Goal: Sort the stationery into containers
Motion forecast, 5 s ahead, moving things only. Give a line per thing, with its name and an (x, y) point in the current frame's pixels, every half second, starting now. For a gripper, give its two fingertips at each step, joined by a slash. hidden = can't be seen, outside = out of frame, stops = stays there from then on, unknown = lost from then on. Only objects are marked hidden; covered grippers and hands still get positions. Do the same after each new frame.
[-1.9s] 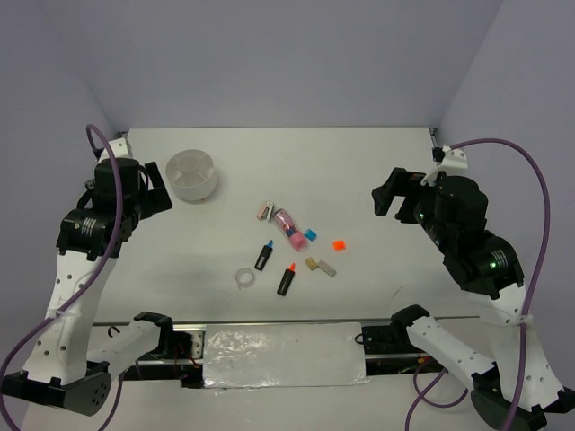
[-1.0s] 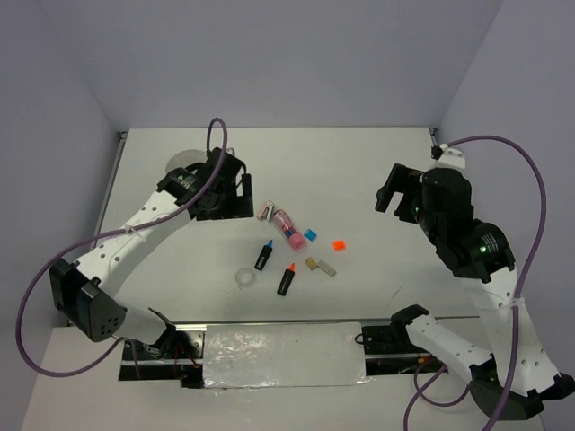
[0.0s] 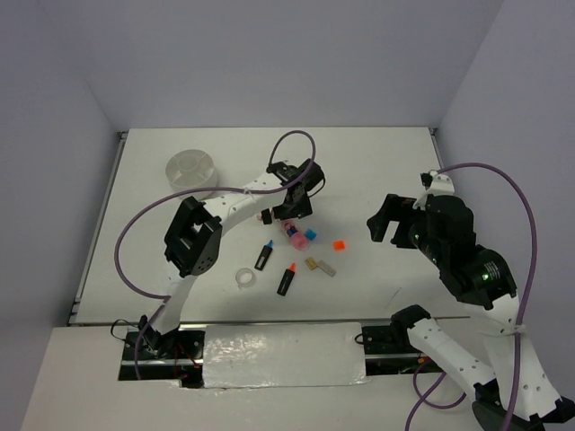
pink-capped tube of pens: (289, 230) (290, 229) (291, 227) (294, 226) (298, 220) (272, 198) (268, 191) (263, 190) (261, 189) (274, 211) (283, 229)
robot's left gripper: (270, 222)/(296, 216) (268, 226)/(291, 220) (276, 222)/(292, 218) (282, 222)/(298, 217) (283, 214)/(300, 207) (259, 193)/(272, 179) (252, 188)/(262, 171) (244, 188)/(252, 170) (242, 184)/(250, 166) (222, 177)/(251, 181) (269, 199)/(273, 228)
robot's right gripper: (369, 220)/(402, 223) (366, 223)/(398, 225) (362, 224)/(393, 226) (357, 222)/(386, 224) (341, 218)/(366, 218) (306, 203)/(324, 202) (263, 201)/(282, 201) (249, 190)/(265, 191) (251, 187)/(264, 188) (280, 174)/(292, 166) (295, 236)/(297, 223)

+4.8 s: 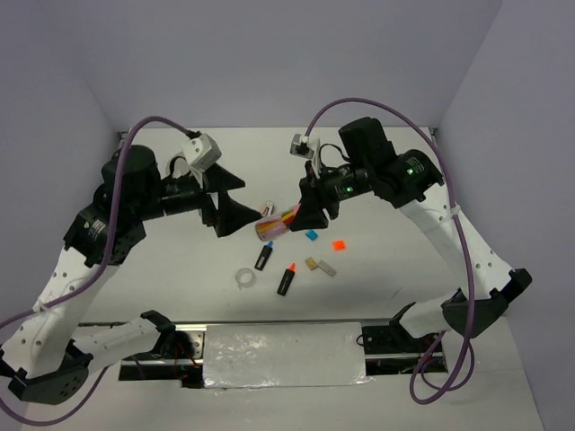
pink-capped tube of pens: (281, 223) (284, 228) (282, 210) (279, 192) (278, 189) (278, 187) (282, 177) (260, 147) (221, 140) (202, 148) (193, 153)
robot's left gripper: (248, 185)/(263, 214) (274, 220)/(272, 246) (280, 230)/(276, 244) (280, 212)/(280, 228) (282, 207)/(282, 221) (280, 205)/(281, 220) (278, 198)/(282, 217) (172, 209)/(206, 198) (146, 237)/(179, 222) (143, 244)/(175, 229) (141, 245)/(174, 230)
robot's right gripper: (291, 226)/(294, 214) (293, 233)/(294, 219) (283, 221)/(284, 208) (272, 198)/(276, 183) (279, 172)/(281, 161) (280, 176)/(282, 166) (282, 176)/(284, 167) (278, 127)/(290, 128) (210, 124)/(223, 124) (186, 137)/(198, 134) (190, 142)/(202, 138)

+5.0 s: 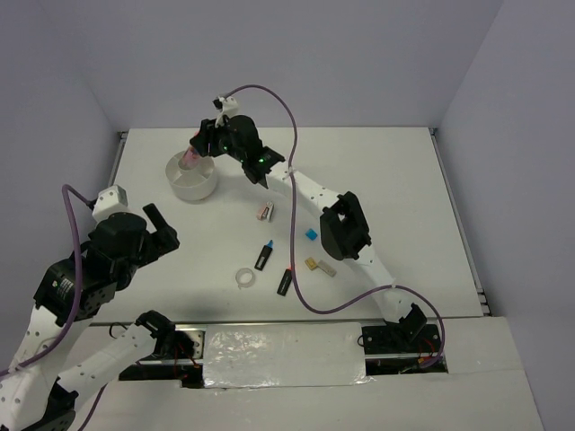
pink-capped tube of pens: (193, 153) (190, 156) (191, 167) stops
black highlighter with blue tip: (264, 256) (264, 256) (264, 256) (264, 256) (264, 256) (264, 256) (264, 256) (261, 245) (255, 219) (248, 208) (243, 214)
robot's left gripper: (141, 245)/(174, 230) (143, 243)/(177, 230) (142, 243)/(177, 231) (153, 236)/(187, 226) (207, 230)/(237, 230) (244, 247)/(268, 253) (255, 257)/(270, 263) (259, 257)/(268, 259) (258, 235)/(267, 237) (239, 214)/(249, 216) (236, 220)/(246, 222)
robot's right gripper: (190, 142)/(202, 138) (186, 148)/(198, 142) (179, 161)/(202, 149) (225, 116)/(256, 113) (314, 195)/(345, 199) (334, 226)/(359, 231) (333, 235)/(358, 240) (333, 234)/(358, 239) (318, 230)/(344, 230) (311, 220)/(337, 236) (309, 217)/(319, 239)

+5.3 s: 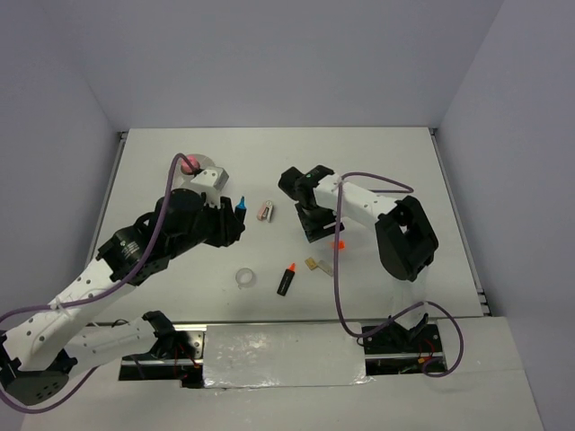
black highlighter with blue tip: (239, 217) (239, 226) (239, 232) (237, 233) (234, 234) (232, 233) (228, 233) (228, 233) (230, 233) (230, 228) (231, 227)
blue highlighter cap: hidden hidden hidden (311, 234) (311, 234) (306, 228) (298, 219) (296, 210) (302, 219) stops
robot's left gripper: (235, 223)/(244, 226) (233, 235)/(242, 239) (234, 237)/(243, 241) (234, 239)/(242, 243) (230, 239)/(238, 243) (229, 240)/(238, 244) (223, 239)/(232, 242) (220, 239)/(230, 243) (223, 239)/(232, 243) (224, 233)/(233, 236) (225, 232)/(234, 237)
robot's right gripper: (307, 220)/(315, 241) (305, 223)/(312, 243) (311, 220)/(319, 242) (314, 223)/(324, 243) (310, 224)/(320, 238) (311, 232)/(319, 240) (294, 216)/(304, 218) (296, 219)/(306, 214) (289, 227)/(309, 215) (304, 192)/(326, 206) (301, 207)/(312, 224)

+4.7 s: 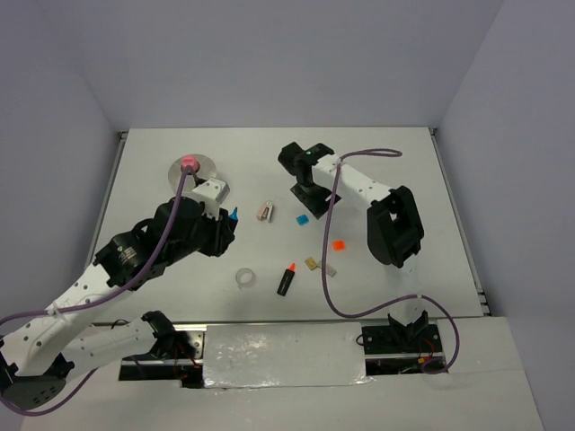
black highlighter with blue tip: (231, 226) (231, 228) (231, 230) (230, 232) (255, 231) (289, 223) (292, 220) (292, 217) (291, 213) (293, 209) (293, 206)
blue highlighter cap: (302, 219) (302, 219) (302, 219) (302, 221) (304, 169) (304, 138) (291, 153) (296, 174) (295, 179) stops
robot's left gripper: (224, 231)/(234, 235) (225, 233)/(234, 238) (225, 234)/(234, 239) (224, 235)/(233, 240) (248, 235)/(256, 241) (291, 226)/(293, 233) (294, 222)/(293, 230) (293, 219)/(293, 227) (292, 215)/(292, 223) (295, 209)/(295, 217) (295, 206)/(295, 214)
robot's right gripper: (305, 202)/(320, 218) (305, 210)/(315, 226) (302, 213)/(311, 226) (304, 217)/(309, 223) (302, 164)/(310, 168) (302, 127)/(309, 125) (288, 148)/(290, 142) (295, 170)/(294, 162) (293, 175)/(292, 167) (290, 175)/(290, 168) (290, 179)/(290, 170)

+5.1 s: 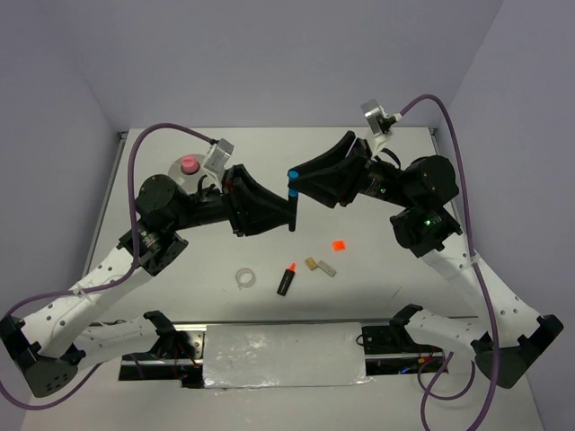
black highlighter with blue tip: (293, 206) (289, 196) (280, 177) (275, 165) (275, 163) (277, 161) (291, 163) (299, 186) (299, 188) (297, 187) (290, 172)
blue highlighter cap: (293, 182) (290, 175) (281, 158) (276, 147) (278, 144) (281, 141) (295, 142) (302, 165) (301, 166) (297, 164) (290, 151)
robot's left gripper: (295, 207)/(295, 214) (292, 201)/(294, 209) (279, 177)/(284, 186) (271, 162)/(278, 171) (275, 166)/(282, 174) (273, 161)/(280, 169) (269, 160)/(288, 189) (294, 182)/(295, 211) (305, 188)/(302, 207) (306, 197)/(305, 201) (299, 180)/(299, 184)
robot's right gripper: (289, 182)/(289, 171) (284, 193)/(282, 172) (286, 181)/(301, 157) (275, 163)/(293, 150) (265, 154)/(273, 149) (265, 150)/(271, 146) (283, 151)/(287, 145) (290, 182)/(287, 173) (288, 188)/(285, 179) (285, 183)/(282, 176) (283, 185)/(279, 164)

